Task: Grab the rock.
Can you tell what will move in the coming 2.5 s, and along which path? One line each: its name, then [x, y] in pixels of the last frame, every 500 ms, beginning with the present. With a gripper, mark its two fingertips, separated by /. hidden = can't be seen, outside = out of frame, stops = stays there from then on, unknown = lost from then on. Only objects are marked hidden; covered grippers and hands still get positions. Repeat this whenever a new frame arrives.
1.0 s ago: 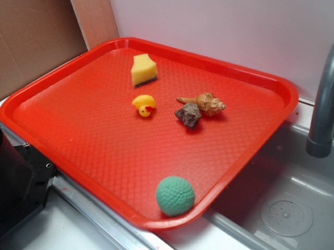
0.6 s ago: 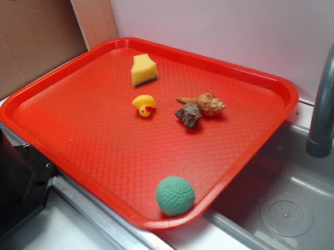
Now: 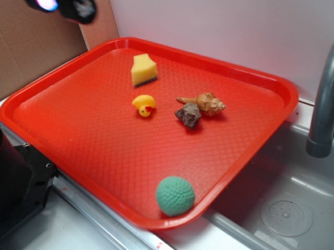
gray-brown rock: [188, 116] [188, 116] [188, 116] [188, 116] [148, 79] [107, 41]
robot's right gripper: [56, 13]/[86, 21] [133, 53]/[164, 65] [171, 96]/[199, 116] [187, 114]/[212, 133] [164, 93]/[185, 107] [94, 41]/[116, 49]

